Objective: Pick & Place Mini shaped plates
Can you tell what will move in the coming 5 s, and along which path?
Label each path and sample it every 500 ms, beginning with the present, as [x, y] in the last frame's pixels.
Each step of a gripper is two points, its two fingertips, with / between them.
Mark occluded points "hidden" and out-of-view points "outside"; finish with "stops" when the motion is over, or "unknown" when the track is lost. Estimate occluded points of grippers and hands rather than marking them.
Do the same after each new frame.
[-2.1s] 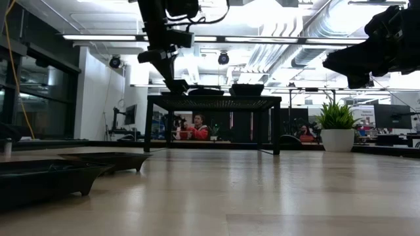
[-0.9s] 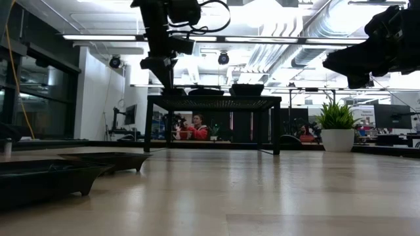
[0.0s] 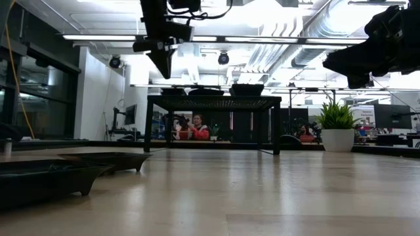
robot's left gripper: [168, 78]/[168, 78] [169, 85]/[169, 85] [171, 85]/[171, 85] [172, 85]/[172, 85] [174, 84]/[174, 84] [173, 85]/[173, 85] [172, 88]/[172, 88] [171, 95]/[171, 95] [175, 84]/[175, 84] [170, 84]/[170, 84] [175, 77]/[174, 77]

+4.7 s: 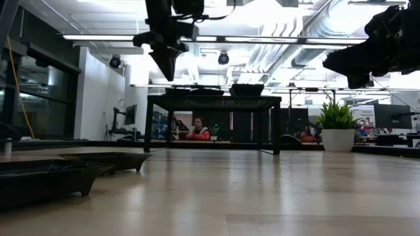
robot's left gripper: [170, 81]/[170, 81] [177, 75]/[172, 77] [179, 76]/[175, 80] [169, 85]/[166, 90] [175, 84]/[172, 89] [174, 86]/[172, 90] [175, 89]/[173, 92] [174, 91]/[173, 91] [167, 82]/[167, 82] [165, 74]/[165, 74] [170, 79]/[170, 79]

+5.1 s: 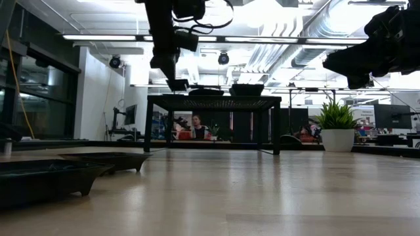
black mini rectangular plate: [178, 85] [175, 90] [174, 93] stops
black mini footed plate: [105, 162] [105, 162] [105, 162] [105, 162] [105, 162] [105, 162] [105, 162] [105, 162] [105, 162] [106, 162] [124, 131]
robot's left gripper: [172, 81]/[172, 81] [170, 85]/[170, 85] [170, 87]/[170, 88] [174, 87]/[172, 91] [163, 71]/[159, 73] [123, 49]/[108, 50] [90, 71]/[63, 74] [86, 125]/[58, 135] [83, 150]/[54, 163] [85, 154]/[72, 161] [85, 148]/[84, 148]

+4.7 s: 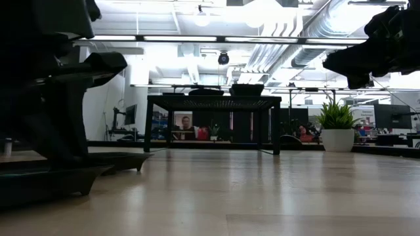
black mini footed plate: [106, 162] [136, 111] [165, 59] [177, 48] [177, 63] [177, 70] [177, 78] [177, 79] [176, 88] [176, 90] [175, 92]
robot's left gripper: [83, 155]/[75, 159] [103, 127]/[102, 128] [155, 41]/[155, 41] [168, 48]/[168, 48] [171, 60]/[171, 60] [172, 72]/[171, 72] [172, 78]/[172, 78] [174, 77]/[174, 77] [173, 85]/[173, 85] [174, 88]/[174, 88] [174, 92]/[174, 93]

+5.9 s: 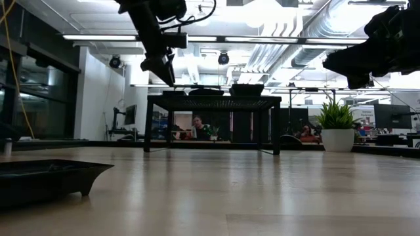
black mini footed plate: [41, 182] [41, 182] [41, 182] [41, 182] [41, 182] [41, 182] [41, 182] [41, 182] [43, 182] [46, 182] [53, 181]
robot's left gripper: [174, 82]/[172, 85] [163, 75]/[161, 76] [141, 45]/[133, 44] [74, 14]/[52, 11] [28, 50]/outside outside outside outside outside outside outside

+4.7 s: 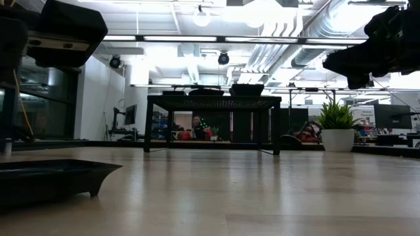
black mini footed plate: [47, 182] [58, 180] [69, 178] [94, 114] [129, 60] [160, 34] [174, 41] [189, 48] [183, 69] [175, 86] [175, 86]
robot's left gripper: outside outside outside [27, 85]/[27, 85] [106, 28]/[106, 28] [148, 21]/[148, 21] [160, 21]/[160, 21] [185, 44]/[185, 44] [184, 59]/[184, 59] [176, 79]/[176, 79] [173, 81]/[173, 81]

